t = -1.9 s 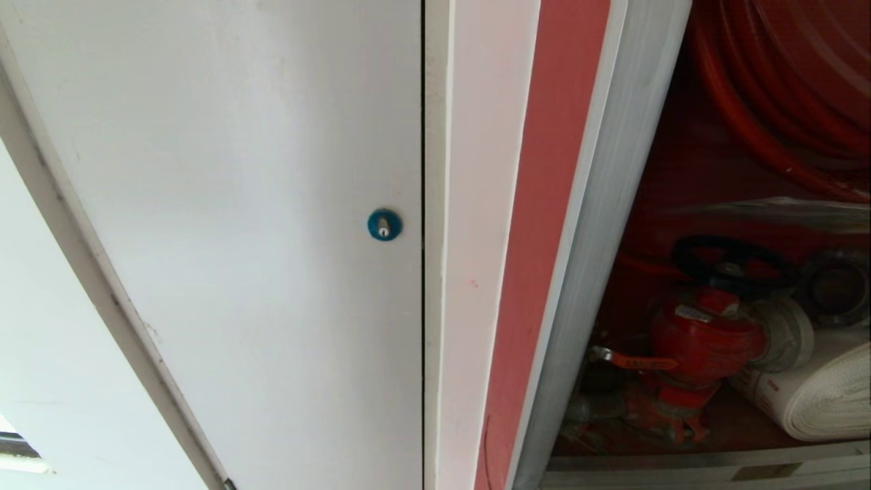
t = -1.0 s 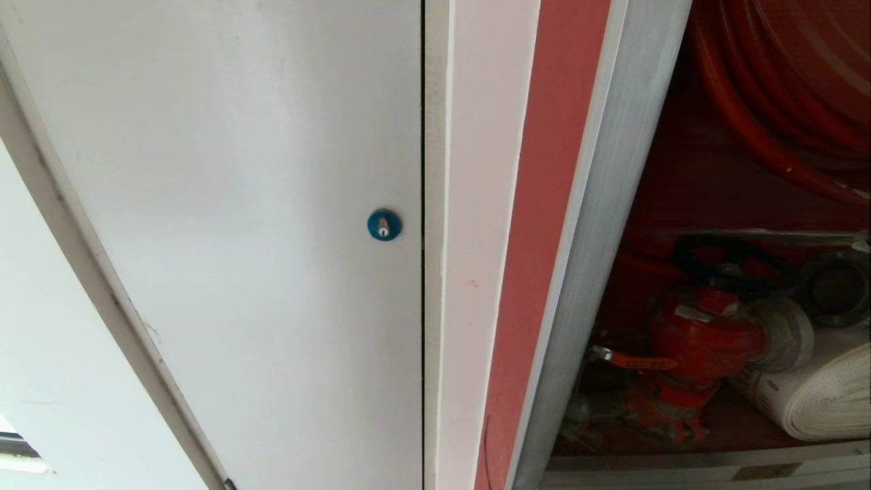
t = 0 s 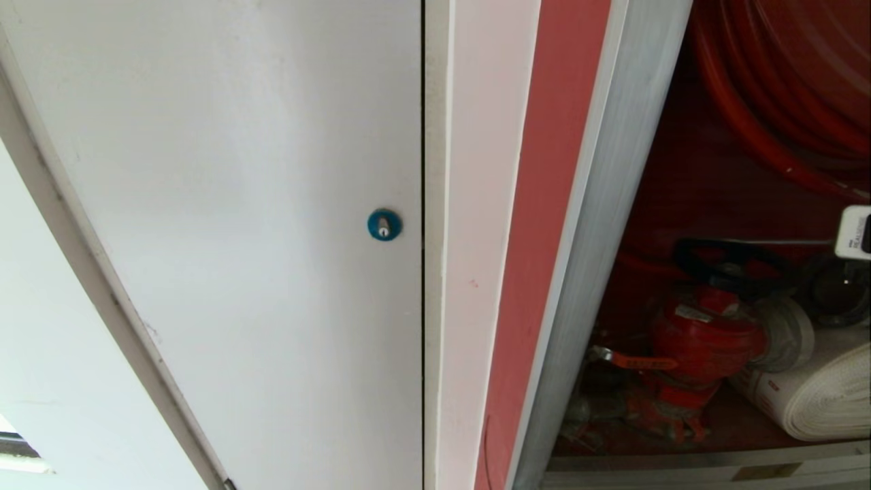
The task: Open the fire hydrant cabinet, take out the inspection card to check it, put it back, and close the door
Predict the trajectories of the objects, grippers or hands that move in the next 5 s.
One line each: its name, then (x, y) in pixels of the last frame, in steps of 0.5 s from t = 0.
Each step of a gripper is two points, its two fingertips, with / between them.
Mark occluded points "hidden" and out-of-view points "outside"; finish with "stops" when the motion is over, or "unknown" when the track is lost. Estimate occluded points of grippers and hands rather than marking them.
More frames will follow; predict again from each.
white inspection card: (787, 244) (778, 247) (755, 260) (753, 264) (755, 272) stops
right gripper: (844, 246)/(844, 255) (842, 254)/(842, 262) (849, 261)/(848, 278) (859, 245)/(855, 284) outside outside outside outside outside outside outside

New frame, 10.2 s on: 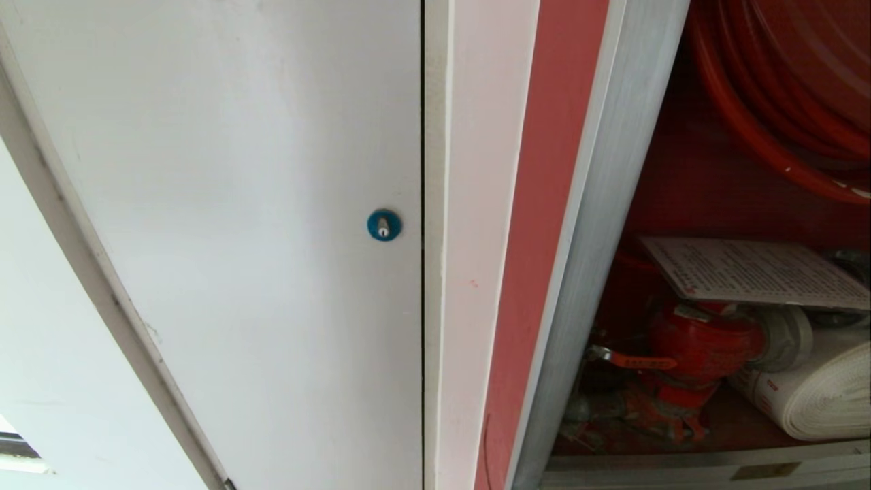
white inspection card: (755, 272) (755, 272) (755, 272) (755, 272) (738, 260) (716, 245) (687, 225) (645, 202) (613, 183) (591, 171) (577, 164)
frosted glass cabinet door: hidden hidden hidden hidden hidden hidden hidden (857, 317) (850, 265) (842, 216) (836, 179)

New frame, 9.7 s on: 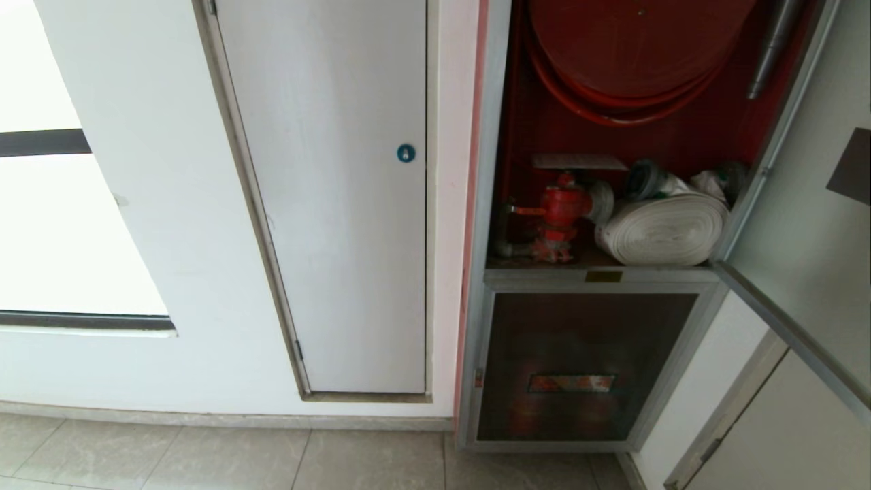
frosted glass cabinet door: (840, 177) (840, 177) (838, 177) (834, 180) (829, 183) (803, 176) (755, 162) (705, 146) (666, 130) (660, 125) (660, 125)
right gripper: outside outside outside outside outside outside outside (684, 164)/(682, 171) (627, 155)/(624, 160) (608, 164)/(605, 170) (656, 180)/(653, 186)

